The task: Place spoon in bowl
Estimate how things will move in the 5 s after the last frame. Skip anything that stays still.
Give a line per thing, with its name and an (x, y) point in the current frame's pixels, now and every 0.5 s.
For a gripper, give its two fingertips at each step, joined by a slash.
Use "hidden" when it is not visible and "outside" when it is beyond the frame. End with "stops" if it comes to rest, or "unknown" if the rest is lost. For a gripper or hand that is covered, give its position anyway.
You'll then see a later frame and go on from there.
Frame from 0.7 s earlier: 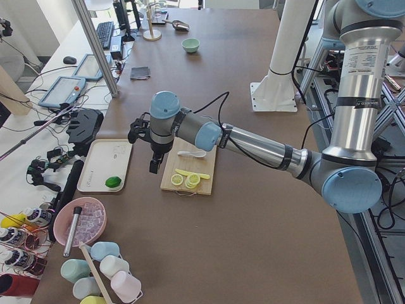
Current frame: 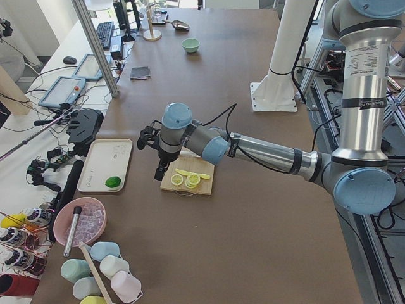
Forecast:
white spoon: (193, 154) (193, 154) (193, 154) (193, 154) (193, 154) (193, 154) (193, 154) (193, 153) (192, 141) (191, 129) (191, 117)
green bowl: (190, 45) (190, 45) (190, 45) (190, 45) (190, 45) (190, 45) (189, 46) (189, 47) (194, 61) (199, 75) (204, 89)
left gripper: (157, 181)/(160, 177) (164, 175)/(166, 171) (168, 168)/(170, 165) (171, 161)/(173, 158) (173, 154)/(175, 151) (173, 153)/(175, 150) (176, 154)/(178, 152) (180, 154)/(181, 152) (180, 143)/(181, 141) (180, 132)/(181, 130) (180, 121)/(182, 118)
right gripper: (199, 10)/(200, 9) (198, 12)/(200, 11) (196, 18)/(197, 17) (193, 27)/(193, 25) (190, 35)/(190, 33) (189, 42)/(189, 39) (189, 42)/(189, 40) (190, 44)/(190, 42) (195, 57)/(195, 55) (200, 71)/(200, 69) (205, 83)/(206, 81)

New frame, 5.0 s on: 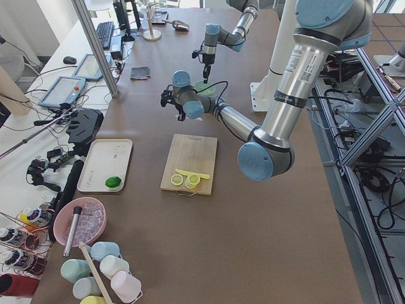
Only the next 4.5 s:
white spoon: (190, 117) (193, 108) (195, 98) (197, 89) stops
left gripper: (180, 121)/(182, 118) (183, 111)/(184, 108) (186, 100)/(187, 98) (188, 90)/(190, 87) (169, 118)/(172, 115) (163, 147)/(165, 144) (166, 176)/(169, 173) (170, 203)/(172, 199) (173, 202)/(175, 198) (176, 201)/(178, 196)
right gripper: (205, 84)/(206, 82) (201, 68)/(202, 66) (197, 53)/(198, 51) (193, 37)/(194, 35) (194, 26)/(196, 24) (196, 18)/(197, 16) (199, 13)/(200, 11) (201, 8)/(202, 7) outside outside

